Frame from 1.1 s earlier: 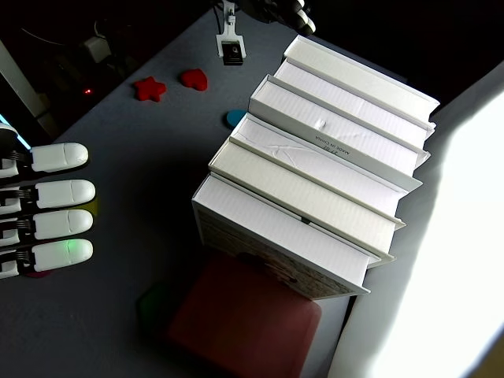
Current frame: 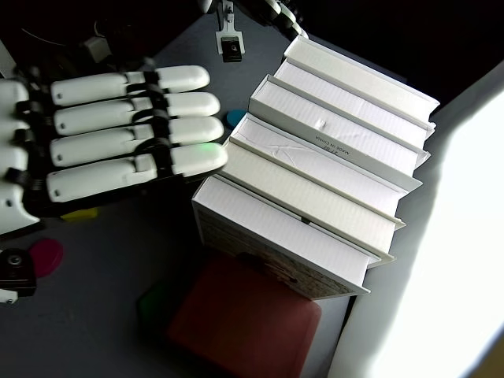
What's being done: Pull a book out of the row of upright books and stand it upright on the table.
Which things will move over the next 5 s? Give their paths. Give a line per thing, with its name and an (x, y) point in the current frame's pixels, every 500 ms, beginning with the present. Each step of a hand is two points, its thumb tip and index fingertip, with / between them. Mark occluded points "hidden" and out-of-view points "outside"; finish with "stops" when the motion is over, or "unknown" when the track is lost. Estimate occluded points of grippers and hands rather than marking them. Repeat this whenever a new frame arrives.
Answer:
white book with dark blue cover: (303, 185) (302, 185) (270, 165) (209, 138) (207, 136) (206, 135) (206, 135) (202, 139) (169, 120) (130, 110) (109, 112)
left robot hand: (35, 209)/(227, 156) (110, 205)/(297, 168) (70, 153)/(255, 100) (4, 130)/(169, 72) (10, 104)/(166, 51) (31, 93)/(171, 33) (109, 143)/(205, 28) (142, 140)/(187, 72) (112, 119)/(152, 55) (65, 92)/(101, 34) (39, 83)/(68, 40)
right robot hand: (205, 12)/(307, 38) (206, 12)/(308, 38) (206, 10)/(308, 37) (206, 7)/(310, 36) (206, 8)/(310, 36) (207, 8)/(310, 36) (208, 9)/(310, 36) (211, 12)/(310, 38) (211, 14)/(307, 37) (212, 17)/(304, 36) (211, 20)/(302, 36)

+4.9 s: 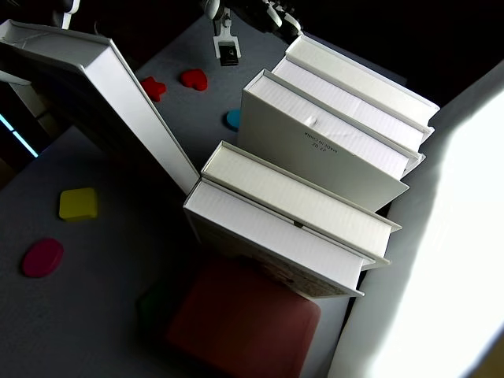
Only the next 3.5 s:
white book with dark blue cover: (106, 110) (119, 119) (131, 128) (132, 152) (127, 163) (129, 167) (131, 164) (134, 162)
cream book: (284, 215) (289, 207) (295, 198) stops
book with portrait cover: (267, 245) (273, 237) (279, 228) stops
left robot hand: (34, 83)/(61, 37) (57, 87)/(95, 50) (80, 91)/(128, 63) (79, 107)/(138, 88) (86, 123)/(159, 99) (81, 142)/(179, 102) (44, 158)/(165, 96) (7, 174)/(152, 90)

